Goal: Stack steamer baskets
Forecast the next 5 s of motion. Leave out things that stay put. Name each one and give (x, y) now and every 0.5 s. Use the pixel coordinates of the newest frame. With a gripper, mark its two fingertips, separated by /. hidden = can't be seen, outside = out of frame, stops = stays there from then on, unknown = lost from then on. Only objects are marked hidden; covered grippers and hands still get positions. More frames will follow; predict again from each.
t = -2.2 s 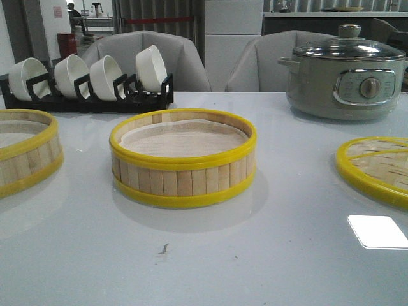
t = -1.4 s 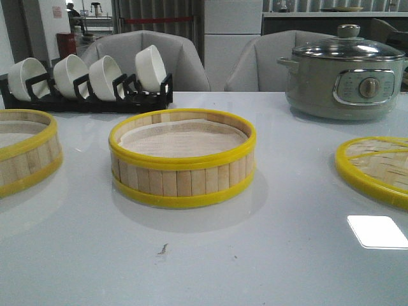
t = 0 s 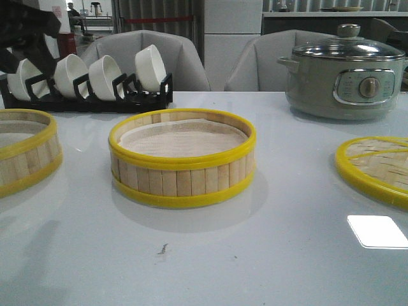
bamboo steamer basket with yellow rims: (1, 153) (1, 153) (2, 152) (40, 136) (134, 97) (179, 119) (181, 122) stops
left gripper: (11, 73)/(50, 75) (26, 128)/(64, 134) (35, 149)/(64, 156) (85, 126)/(101, 132) (189, 81)/(206, 88) (238, 116)/(256, 123) (236, 121)/(262, 129) (234, 109)/(272, 117) (244, 70)/(281, 76) outside outside

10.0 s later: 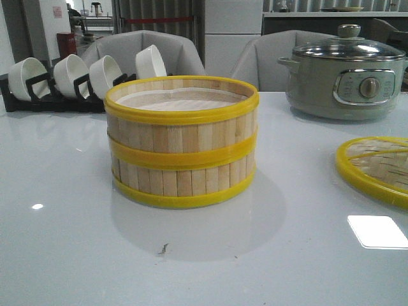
woven steamer lid with yellow rim: (407, 171) (407, 171) (407, 171) (406, 171) (405, 171) (404, 171) (404, 171) (403, 170) (357, 94) (235, 38) (185, 70)
right gripper: outside outside (407, 142)/(407, 142) (406, 148)/(407, 148) (404, 149)/(407, 149) (402, 147)/(407, 147) (402, 148)/(407, 148) (402, 149)/(407, 149) (351, 70)/(368, 69) (233, 9)/(251, 9) (179, 43)/(198, 42)

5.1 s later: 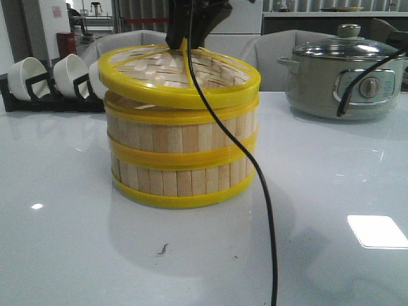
woven steamer lid with yellow rim: (180, 76) (181, 81) (181, 86) (182, 89) stops
right gripper: (174, 49)/(193, 48) (174, 55)/(193, 54) (174, 60)/(193, 59) (174, 62)/(193, 61) (173, 43)/(198, 42) (175, 8)/(206, 8) outside outside outside outside outside

